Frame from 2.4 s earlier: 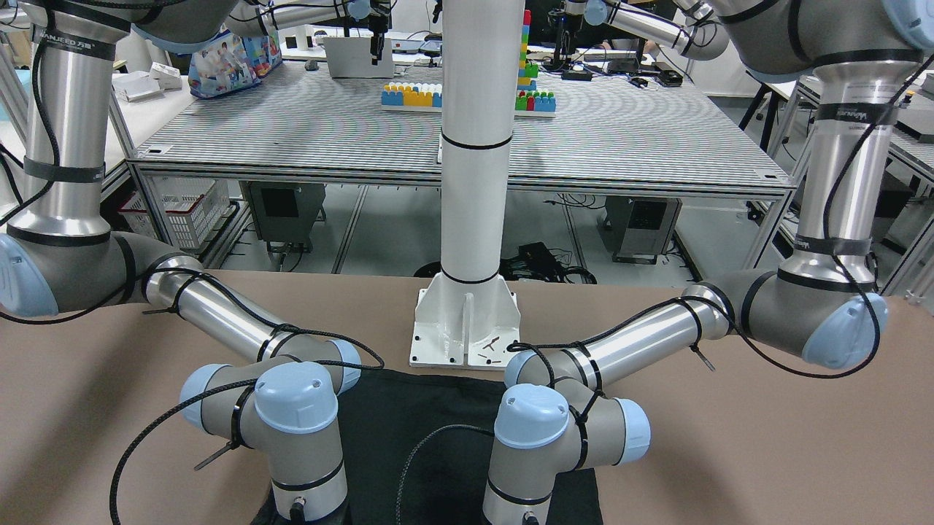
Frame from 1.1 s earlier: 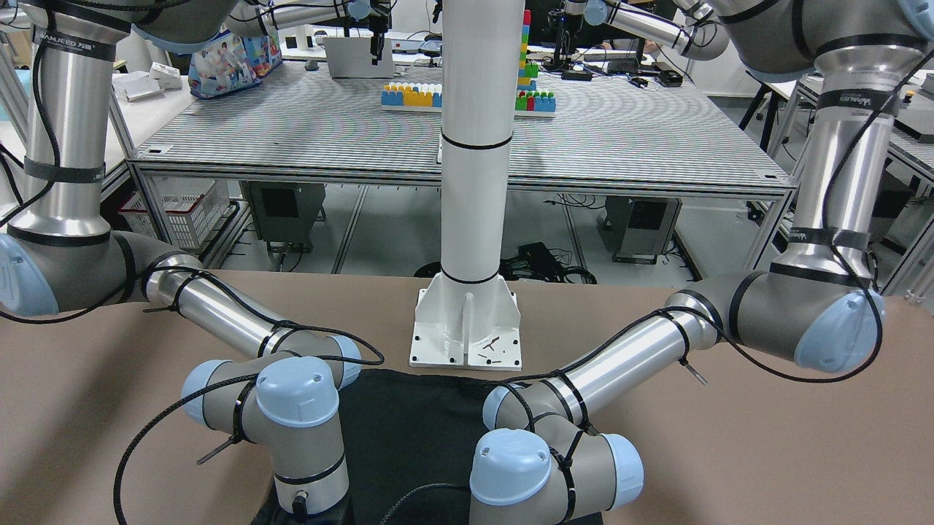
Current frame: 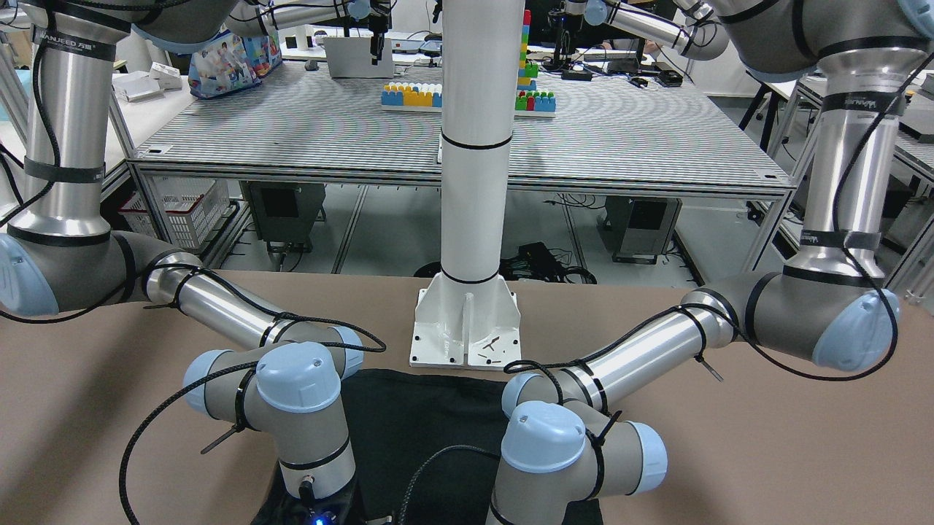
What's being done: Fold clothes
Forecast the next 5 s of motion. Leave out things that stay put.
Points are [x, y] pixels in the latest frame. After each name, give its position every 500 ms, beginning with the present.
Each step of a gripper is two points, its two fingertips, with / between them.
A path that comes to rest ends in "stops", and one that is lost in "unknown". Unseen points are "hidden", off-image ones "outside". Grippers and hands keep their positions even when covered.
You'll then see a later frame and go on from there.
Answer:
left gripper: outside outside [245, 486]/[306, 474] [241, 460]/[297, 451] [240, 424]/[287, 418] [260, 408]/[302, 401] [276, 395]/[314, 386] [280, 387]/[319, 380] [285, 380]/[324, 374] [290, 378]/[325, 373] [296, 378]/[324, 375]
right gripper: outside outside [575, 505]/[626, 519] [590, 507]/[639, 516] [609, 508]/[655, 509] [610, 493]/[654, 496] [612, 482]/[654, 485] [614, 480]/[657, 483] [617, 478]/[659, 482] stops

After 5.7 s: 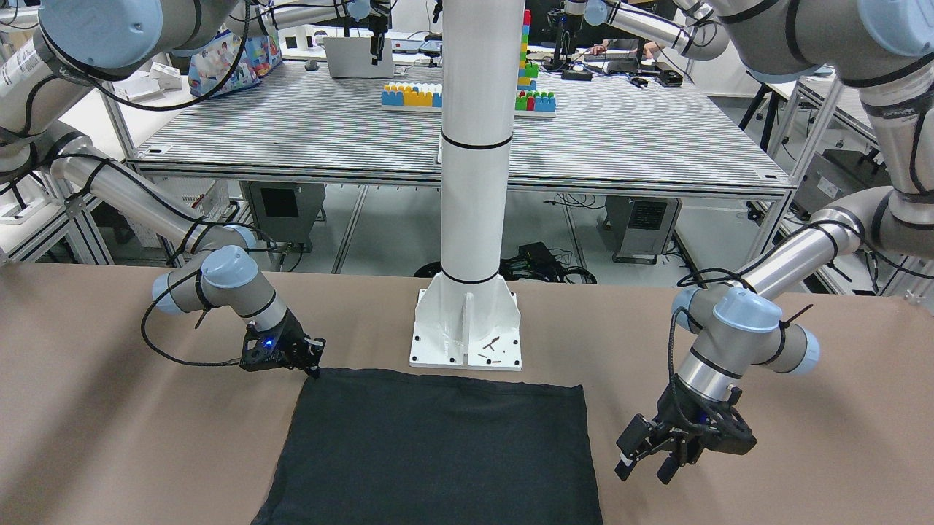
black T-shirt: [436, 452] [437, 452] [438, 452] [438, 452] [438, 452] [438, 452] [438, 452] [439, 449] [438, 437] [436, 424] [434, 419]
left gripper: [312, 376]/[318, 375] [318, 372]/[324, 371] [324, 369]/[330, 367] [326, 368]/[332, 366] [329, 367]/[335, 365] [330, 366]/[336, 365] [331, 363]/[337, 361] [334, 352]/[340, 349] [321, 328]/[326, 324] [308, 304]/[313, 299] [293, 294]/[297, 288]
right gripper: [622, 477]/[664, 481] [602, 446]/[642, 452] [583, 418]/[621, 425] [573, 407]/[609, 414] [563, 396]/[597, 403] [563, 393]/[586, 397] [572, 390]/[578, 392] [574, 373]/[580, 374] [577, 349]/[582, 352] [580, 326]/[585, 330] [584, 317]/[589, 323]

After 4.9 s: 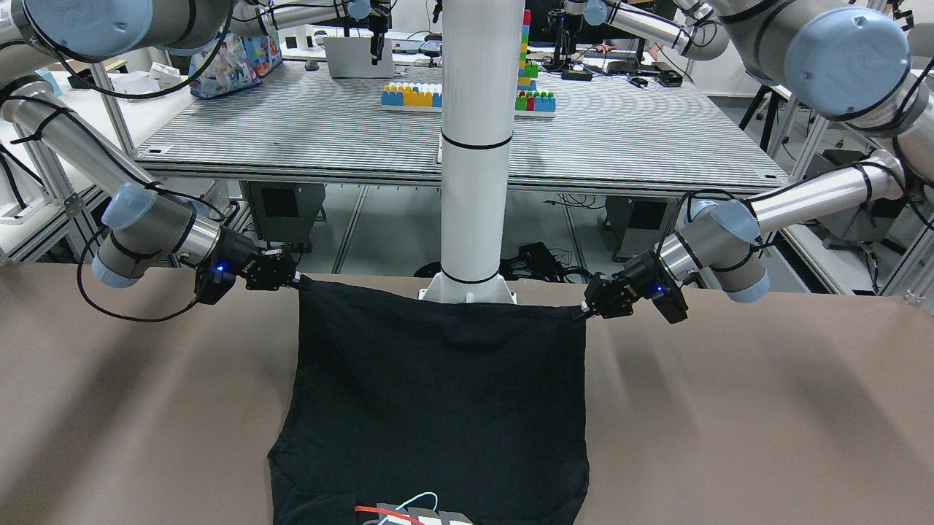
black T-shirt: [435, 414] [433, 433] [431, 452] [429, 470] [429, 481] [429, 493] [426, 501] [421, 506] stops
left gripper: [298, 286]/[302, 280] [276, 321]/[281, 315] [254, 356]/[259, 350] [234, 394]/[240, 388] [230, 446]/[237, 441] [225, 498]/[234, 494] outside outside outside outside outside
right gripper: [582, 308]/[587, 314] [591, 348]/[596, 354] [601, 388]/[606, 394] [609, 423]/[614, 429] outside outside outside outside outside outside outside

